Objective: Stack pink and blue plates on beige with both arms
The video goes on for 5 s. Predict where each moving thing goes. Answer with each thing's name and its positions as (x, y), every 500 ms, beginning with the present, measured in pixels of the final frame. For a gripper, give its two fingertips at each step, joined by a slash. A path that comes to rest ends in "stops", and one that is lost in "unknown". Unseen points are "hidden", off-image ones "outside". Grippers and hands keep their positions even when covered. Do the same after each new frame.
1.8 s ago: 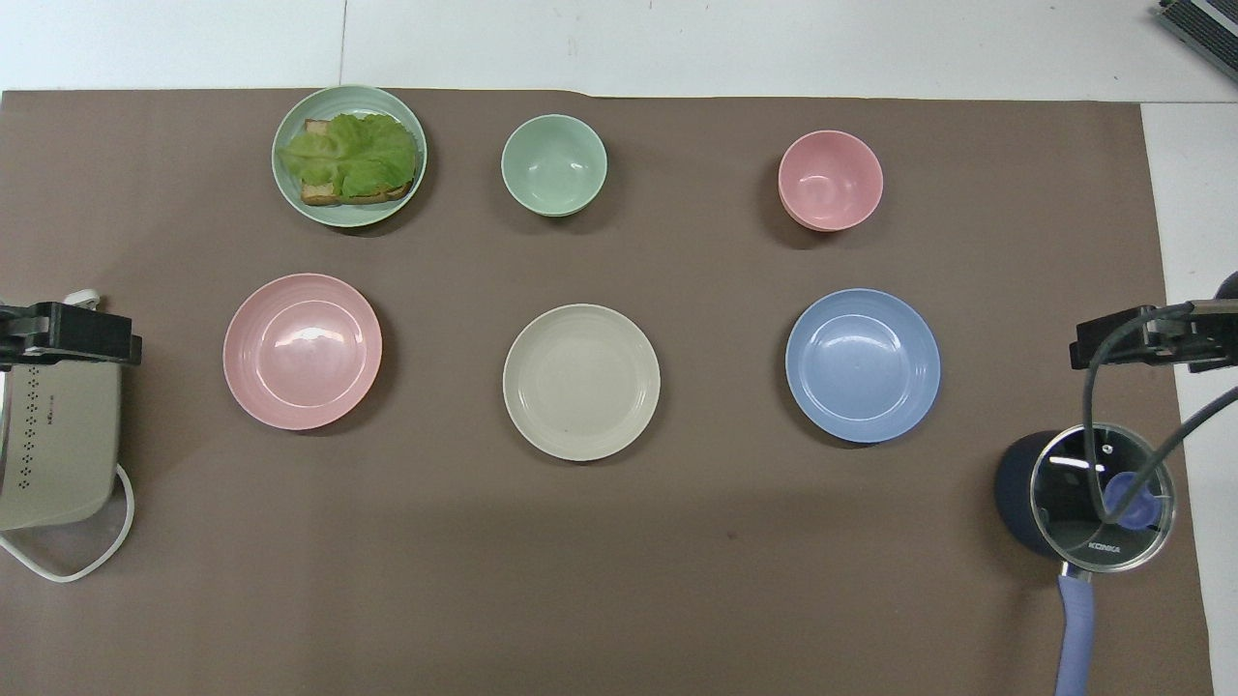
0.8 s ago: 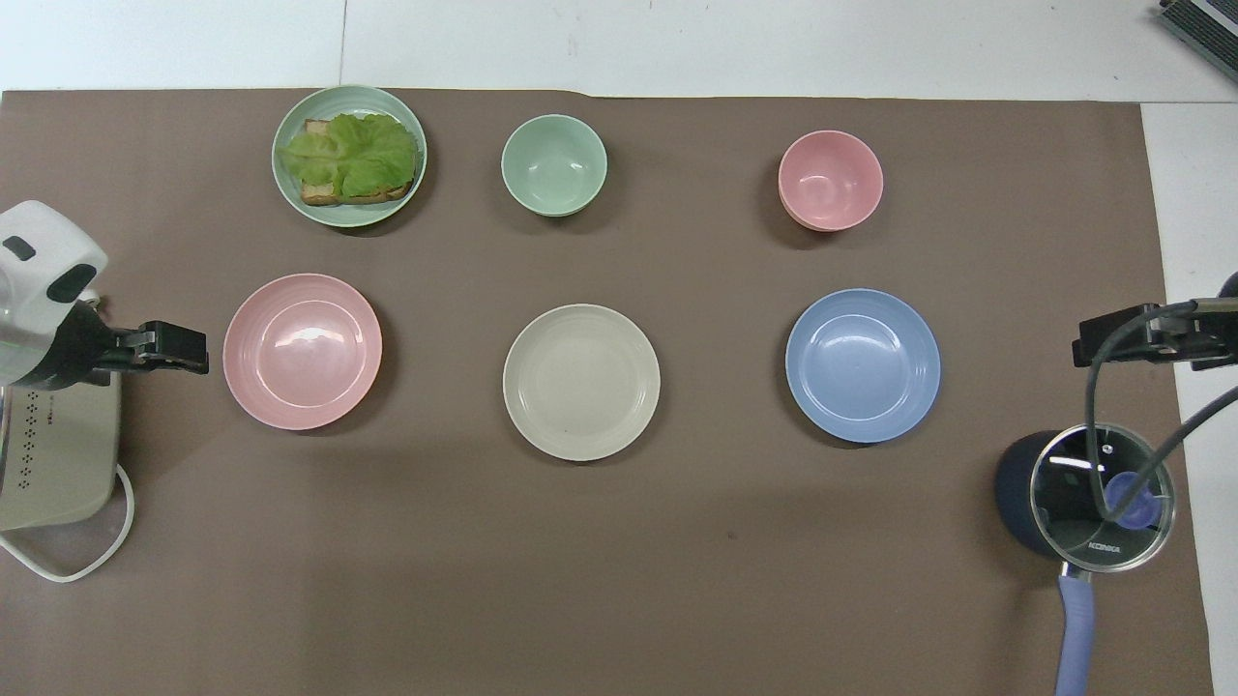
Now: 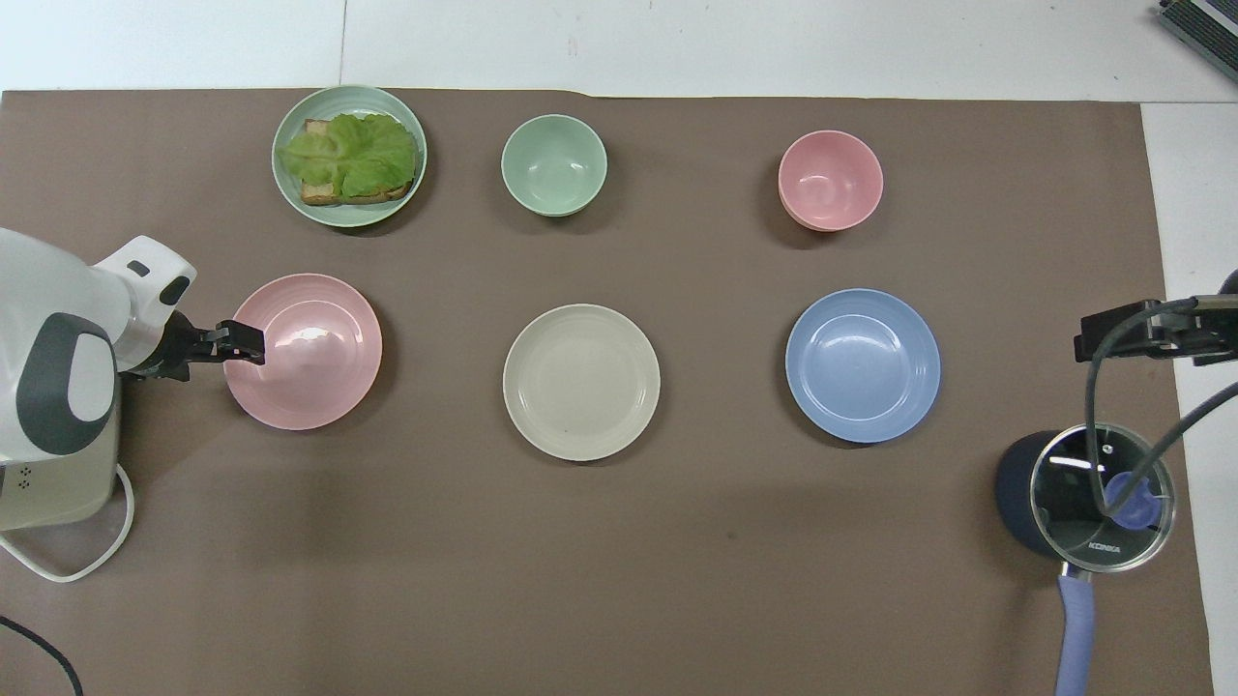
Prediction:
pink plate: (302, 350) (302, 355) (305, 361) (316, 360) (370, 350) (517, 361) (569, 376) (578, 381) stops
robot's left gripper: (255, 355)/(185, 371) (239, 378)/(200, 391) (228, 385)/(224, 387) (230, 377)/(227, 379) (366, 376)/(363, 377) (481, 387)/(478, 388) (497, 386)/(477, 392) (516, 370)/(451, 392) (381, 312)/(302, 334) (191, 315)/(85, 323) (138, 324)/(23, 329)
robot's right gripper: (1195, 351)/(1084, 348) (1195, 351)/(1084, 348) (1195, 351)/(1084, 348) (1195, 351)/(1084, 348) (1195, 351)/(1084, 348) (1195, 351)/(1084, 348) (1195, 351)/(1084, 348) (1195, 351)/(1084, 348) (1181, 341)/(1072, 339) (1039, 332)/(958, 339) (987, 354)/(920, 363)

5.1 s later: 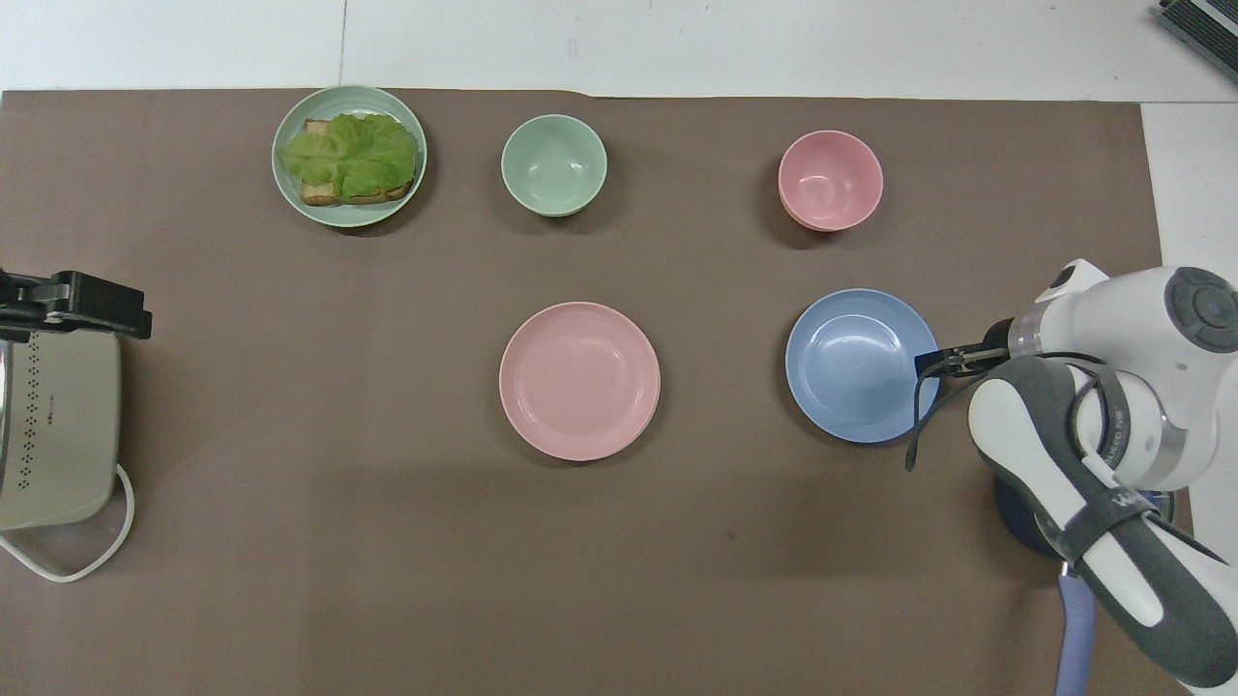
blue plate: (863, 365) (863, 365) (871, 375) (883, 372) (891, 367) (801, 366) (721, 369) (673, 377) (592, 368) (567, 371) (575, 368)
robot's right gripper: (986, 360)/(921, 368) (968, 376)/(911, 381) (938, 379)/(929, 380) (961, 362)/(958, 362) (992, 353)/(989, 353) (883, 366)/(879, 365) (811, 374)/(807, 374) (748, 384)/(744, 384) (674, 372)/(671, 372) (646, 377)/(643, 377) (657, 373)/(654, 373)

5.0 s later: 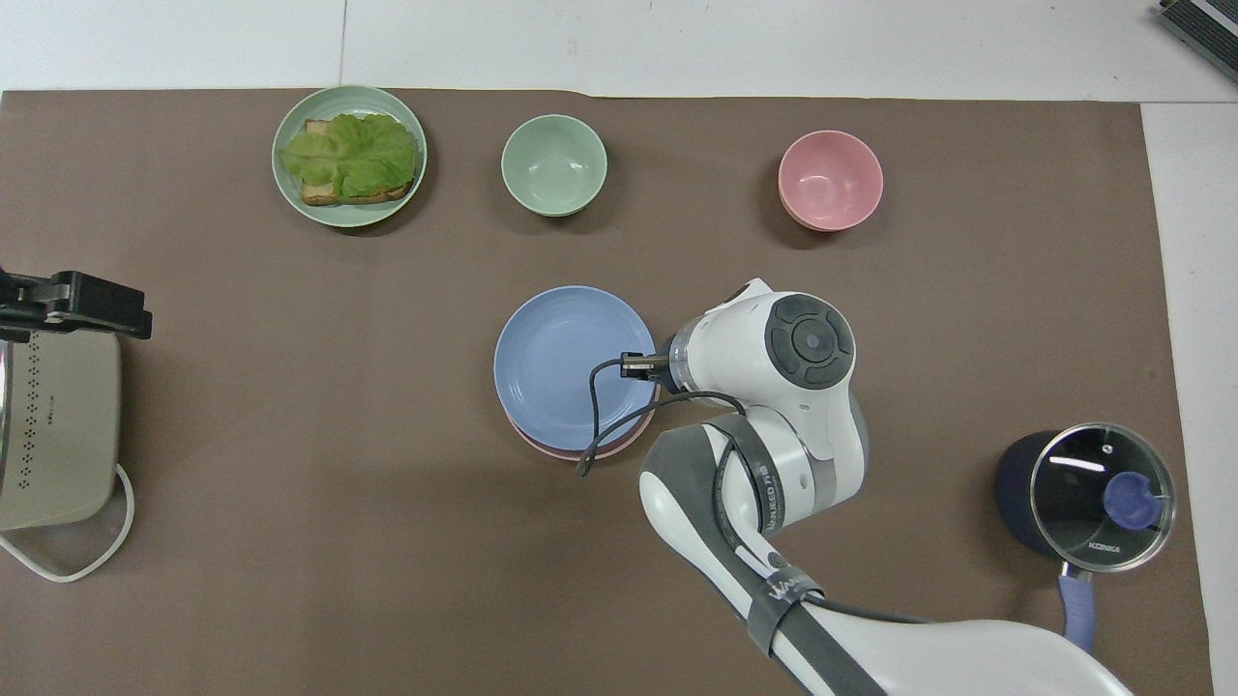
robot's right gripper: (657, 373)/(654, 373) (682, 373)/(636, 370) (792, 325)/(720, 318) (857, 307)/(779, 301) (982, 305)/(890, 292) (1108, 334)/(1005, 326) (1193, 356)/(1082, 348) (1230, 350)/(1114, 352) stops

